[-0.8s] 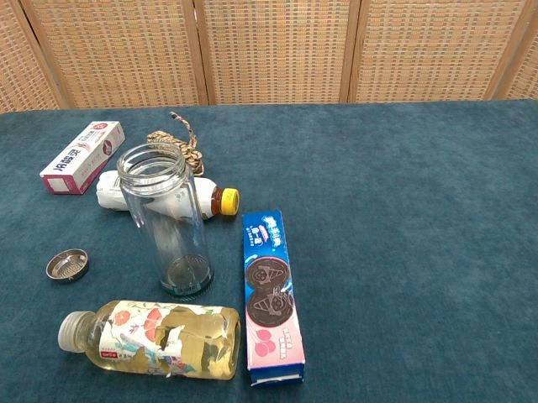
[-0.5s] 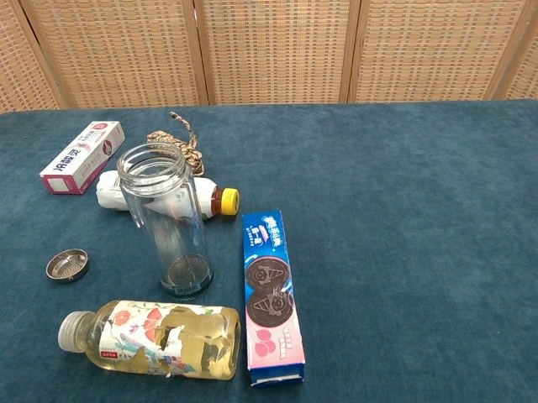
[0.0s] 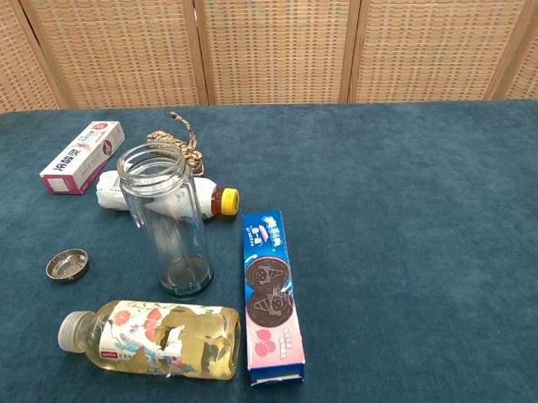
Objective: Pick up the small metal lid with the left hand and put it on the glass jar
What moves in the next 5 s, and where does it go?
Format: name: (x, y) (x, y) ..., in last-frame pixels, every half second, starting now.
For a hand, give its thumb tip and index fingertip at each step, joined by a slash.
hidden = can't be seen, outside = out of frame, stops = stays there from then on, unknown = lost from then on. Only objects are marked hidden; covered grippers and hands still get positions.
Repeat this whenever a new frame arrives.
small round metal strainer lid: (67, 265) (67, 265) (67, 265) (67, 265) (67, 265) (67, 265) (67, 265) (67, 265) (67, 265) (68, 264) (67, 243)
left robot hand: outside outside outside (19, 215)/(39, 198) (29, 230)/(46, 217) (37, 250)/(51, 239) (39, 259)/(54, 248) (50, 262)/(63, 251) (58, 262)/(67, 254) (62, 258)/(65, 255) (60, 236)/(63, 233)

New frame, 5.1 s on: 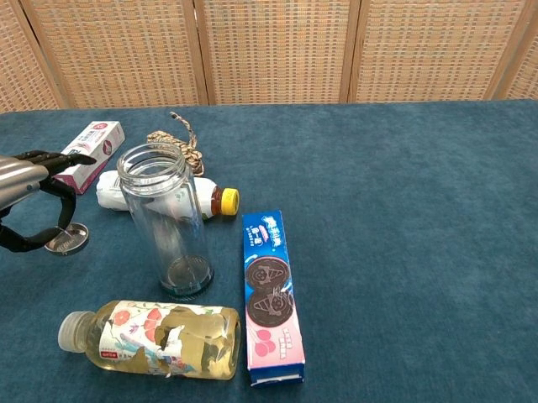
small round metal strainer lid: (66, 238) (38, 164) (78, 114) (139, 120) (166, 141) (151, 155) (149, 158) (152, 165) (153, 169) stops
left robot hand: (59, 231)/(62, 228) (28, 150)/(32, 146) (68, 95)/(72, 93) (131, 100)/(135, 98) (157, 127)/(162, 124) (155, 140)/(160, 139) (142, 141)/(150, 140) (150, 143)/(160, 138) (147, 147)/(176, 123) (138, 135)/(183, 80) (90, 89)/(140, 17)

